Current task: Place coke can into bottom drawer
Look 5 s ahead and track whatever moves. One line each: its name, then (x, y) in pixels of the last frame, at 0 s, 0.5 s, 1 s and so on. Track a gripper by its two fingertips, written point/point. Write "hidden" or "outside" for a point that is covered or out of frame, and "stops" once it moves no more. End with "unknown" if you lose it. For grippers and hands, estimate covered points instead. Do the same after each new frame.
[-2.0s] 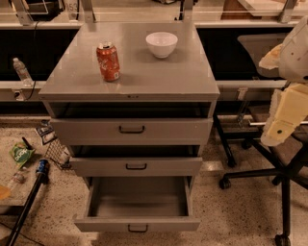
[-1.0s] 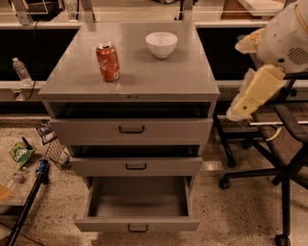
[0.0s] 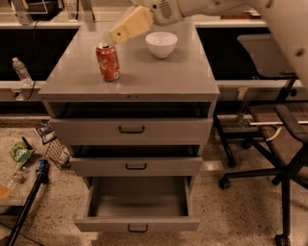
red coke can: (108, 62) (108, 62) (108, 62) (108, 62) (108, 62) (108, 61) (107, 59) (108, 54) (114, 46) (113, 61) (114, 81)
robot gripper with yellow fingers: (107, 39)/(132, 4) (91, 45)/(116, 9) (110, 68)/(138, 34) (109, 70)/(137, 40) (107, 73)/(132, 46) (103, 71)/(125, 49) (99, 64)/(110, 50) (99, 59)/(110, 46) (103, 50)/(115, 37) (101, 67)/(114, 51) (102, 89)/(114, 71)

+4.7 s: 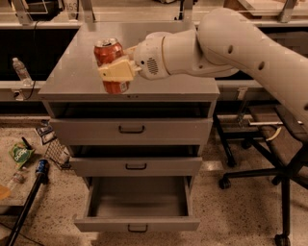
red coke can: (112, 66) (116, 89) (119, 111) (121, 130) (115, 148) (112, 164) (115, 169) (121, 175) (131, 179) (139, 181) (151, 185)
robot gripper with yellow fingers: (100, 73)/(113, 56) (103, 97)/(114, 79) (106, 121)/(116, 102) (108, 140)/(116, 121) (104, 158)/(112, 140) (102, 173)/(109, 157) (106, 178)/(113, 162) (113, 184)/(119, 169) (123, 189)/(129, 174) (133, 190)/(138, 176) (145, 192)/(150, 177)

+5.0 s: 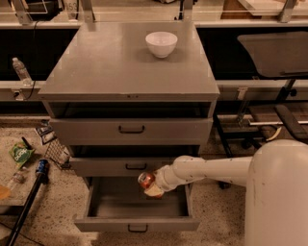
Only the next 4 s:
red coke can: (151, 185) (151, 186) (149, 192) (145, 194) (144, 197) (142, 199) (137, 201) (139, 194) (141, 194)
robot gripper with yellow fingers: (145, 192)/(150, 177) (145, 194)/(150, 178) (143, 199)/(148, 183) (141, 203)/(146, 186) (140, 206)/(146, 187) (141, 210)/(147, 187) (141, 214)/(148, 183) (147, 205)/(151, 190) (160, 201)/(161, 198)

